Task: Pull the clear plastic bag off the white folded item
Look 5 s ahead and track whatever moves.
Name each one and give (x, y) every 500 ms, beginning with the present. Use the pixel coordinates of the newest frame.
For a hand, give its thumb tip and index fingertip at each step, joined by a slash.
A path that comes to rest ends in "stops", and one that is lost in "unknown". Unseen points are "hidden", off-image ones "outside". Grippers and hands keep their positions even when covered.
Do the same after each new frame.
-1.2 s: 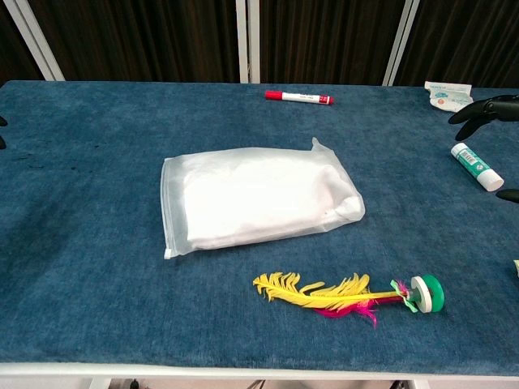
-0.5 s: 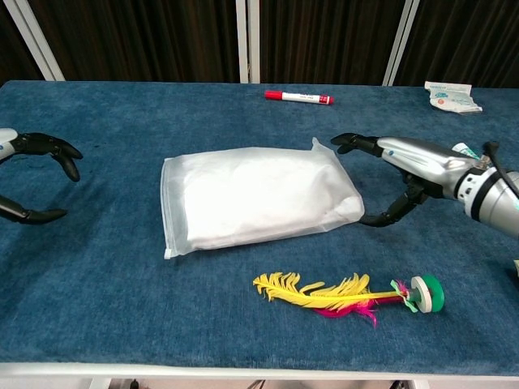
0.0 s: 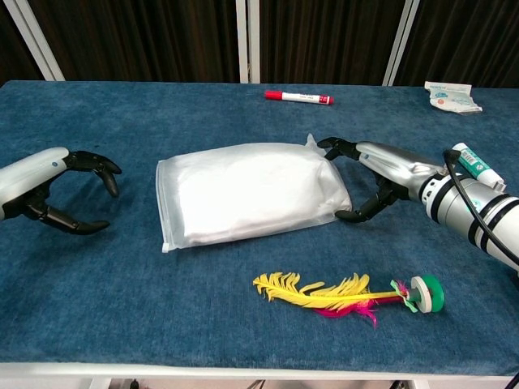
clear plastic zip bag: (251, 193) (250, 191) (250, 189) (251, 187) (253, 185) (255, 182) (248, 174) (232, 170) stops
white folded cloth: (256, 193) (256, 191) (254, 189) (254, 187) (254, 186) (257, 183) (249, 175) (233, 172) (235, 174) (229, 175) (224, 174)
left robot hand: (109, 224)/(116, 196) (151, 216)/(154, 194) (157, 215)/(159, 193) (171, 206)/(176, 182) (179, 203)/(189, 177) (179, 207)/(189, 175) (175, 191)/(184, 161) (155, 184)/(166, 154) (155, 186)/(167, 155) (149, 186)/(161, 156) (141, 183)/(151, 157)
right robot hand: (335, 214)/(325, 159) (334, 211)/(325, 156) (333, 206)/(324, 153) (330, 206)/(322, 154) (328, 206)/(320, 154) (327, 202)/(322, 149) (342, 189)/(334, 136) (348, 157)/(326, 114) (319, 138)/(291, 111) (304, 148)/(286, 132) (310, 141)/(301, 130)

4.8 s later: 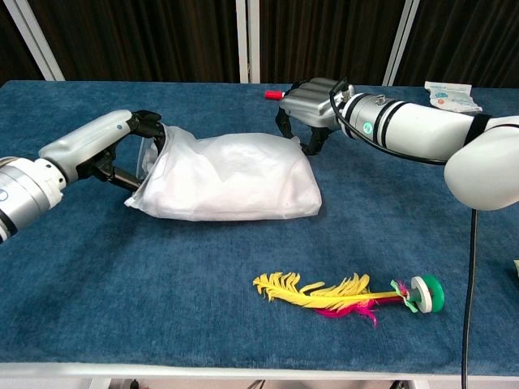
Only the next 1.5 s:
clear plastic zip bag: (226, 175) (238, 165) (323, 161) (358, 159)
white folded cloth: (227, 177) (219, 169) (162, 166) (140, 170)
left robot hand: (146, 189)/(159, 157) (135, 175)/(140, 157) (72, 160)/(81, 138) (46, 162)/(60, 138)
right robot hand: (302, 148)/(289, 137) (322, 131)/(319, 121) (401, 122)/(397, 112) (437, 122)/(434, 112)

